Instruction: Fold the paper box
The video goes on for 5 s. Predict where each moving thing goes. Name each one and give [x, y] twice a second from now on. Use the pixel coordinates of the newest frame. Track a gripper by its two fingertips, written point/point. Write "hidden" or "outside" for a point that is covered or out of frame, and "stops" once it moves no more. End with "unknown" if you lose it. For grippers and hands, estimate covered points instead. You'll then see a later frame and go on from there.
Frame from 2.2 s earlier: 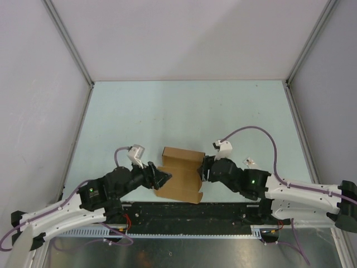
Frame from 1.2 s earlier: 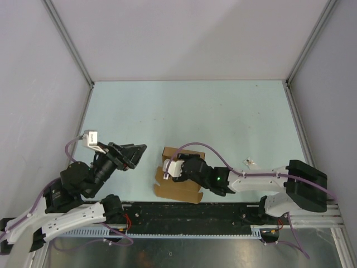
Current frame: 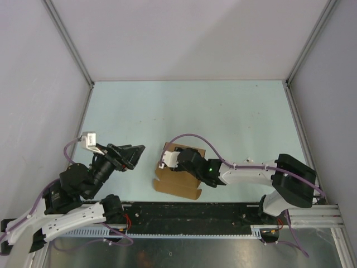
brown cardboard box: [180, 171] [178, 170] [176, 168] [178, 163] [178, 157] stops
robot's right gripper: [182, 158]/[184, 149] [183, 150]/[183, 148] [186, 147]/[186, 147] [194, 152]/[194, 152] [195, 159]/[195, 159] [193, 158]/[199, 160] [231, 147]/[243, 154] [252, 163]/[263, 176] [251, 166]/[258, 177] [252, 165]/[254, 170] [253, 168]/[253, 168]

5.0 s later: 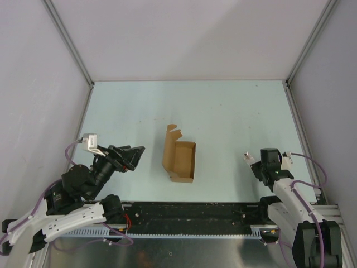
small white packet: [249, 159] [253, 163] [238, 156] [210, 165] [199, 170] [199, 170] [199, 170] [199, 170] [205, 154] [190, 160] [188, 162]
robot's left gripper: [131, 146]/[144, 146] [131, 146]/[144, 146] [133, 146]/[146, 146] [134, 146]/[148, 147] [133, 146]/[147, 147] [133, 146]/[147, 147] [134, 146]/[148, 147] [134, 146]/[148, 147] [134, 146]/[148, 147] stops
robot's right gripper: [253, 168]/[253, 168] [257, 165]/[257, 165] [245, 154]/[245, 154] [203, 142]/[203, 142] [200, 144]/[205, 146] [207, 167]/[216, 170] [197, 165]/[204, 167] [199, 168]/[199, 168] [208, 153]/[208, 153] [190, 157]/[190, 157] [185, 152]/[189, 152]

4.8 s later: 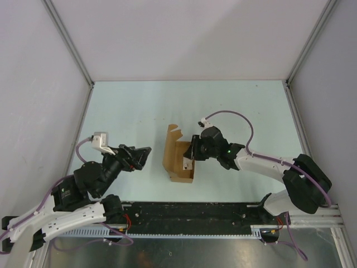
robot's left gripper: [136, 147]/[150, 147] [140, 147]/[155, 148] [140, 147]/[156, 147] [140, 147]/[156, 147] [139, 146]/[155, 146] [139, 146]/[155, 146] [138, 146]/[154, 146] [131, 131]/[147, 128] [143, 145]/[151, 142] [158, 151]/[160, 150] [163, 145]/[164, 145]
robot's right gripper: [184, 155]/[188, 155] [192, 146]/[196, 146] [199, 141]/[204, 140] [194, 140]/[198, 136] [189, 141]/[192, 136] [187, 145]/[189, 141] [186, 147]/[189, 143] [188, 140]/[192, 134] [205, 133]/[205, 133] [204, 150]/[204, 150] [199, 148]/[199, 148]

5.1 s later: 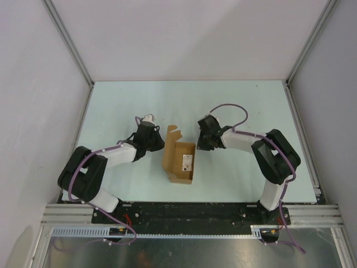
brown cardboard box: [178, 157] [178, 157] [182, 158] [181, 158] [181, 158] [181, 157] [180, 156] [177, 153] [175, 151] [173, 145] [176, 140]
small white packet: [187, 162] [187, 162] [187, 162] [188, 162] [188, 162] [188, 162] [187, 162] [184, 161] [181, 160] [180, 156] [183, 152]
robot's left gripper: [163, 144]/[164, 144] [170, 145]/[171, 145] [172, 146]/[173, 146] [173, 145]/[174, 145] [166, 143]/[168, 143] [149, 139]/[152, 138] [146, 139]/[149, 137] [145, 141]/[148, 139] [144, 141]/[148, 140] [143, 142]/[146, 140] [140, 140]/[144, 139]
robot's right gripper: [199, 148]/[199, 148] [197, 147]/[197, 147] [194, 146]/[194, 146] [198, 145]/[198, 145] [202, 140]/[206, 139] [190, 141]/[194, 137] [187, 144]/[190, 139] [187, 146]/[189, 143] [189, 145]/[189, 145] [195, 144]/[195, 144] [200, 152]/[200, 152]

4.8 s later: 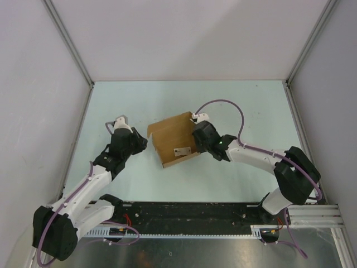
brown cardboard box: [175, 140] [178, 141] [180, 143] [181, 143] [181, 143] [182, 142] [182, 142] [182, 142] stops
robot's left gripper: [142, 142]/[145, 140] [139, 141]/[143, 139] [139, 142]/[143, 140] [140, 143]/[144, 142] [145, 139]/[149, 138] [141, 132]/[155, 127] [142, 133]/[157, 126] [127, 132]/[141, 121] [146, 116]/[158, 106] [162, 127]/[175, 119] [161, 133]/[173, 124]
robot's right gripper: [198, 144]/[198, 144] [202, 155]/[202, 155] [197, 155]/[205, 156] [204, 148]/[212, 149] [226, 139]/[235, 141] [221, 131]/[231, 136] [219, 124]/[230, 132] [221, 127]/[232, 134] [215, 119]/[226, 127] [203, 123]/[213, 132] [201, 125]/[211, 133]

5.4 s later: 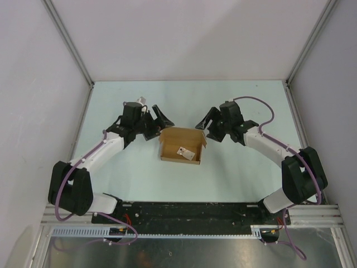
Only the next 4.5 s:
brown cardboard box: [182, 145] [182, 147] [182, 149] [182, 149] [182, 151] [180, 151] [179, 152] [179, 154] stops
robot's left gripper: [161, 133]/[173, 125] [163, 137]/[175, 129] [163, 139]/[175, 131] [163, 139]/[175, 131] [163, 140]/[175, 132] [163, 141]/[175, 133] [163, 142]/[175, 134] [161, 148]/[173, 141] [159, 154]/[171, 148] [158, 159]/[170, 152]
robot's right gripper: [197, 127]/[207, 135] [194, 130]/[204, 137] [196, 134]/[207, 141] [195, 136]/[206, 144] [193, 137]/[204, 145] [190, 138]/[200, 147] [189, 136]/[199, 146] [189, 139]/[200, 148] [189, 145]/[201, 151] [192, 149]/[204, 154]

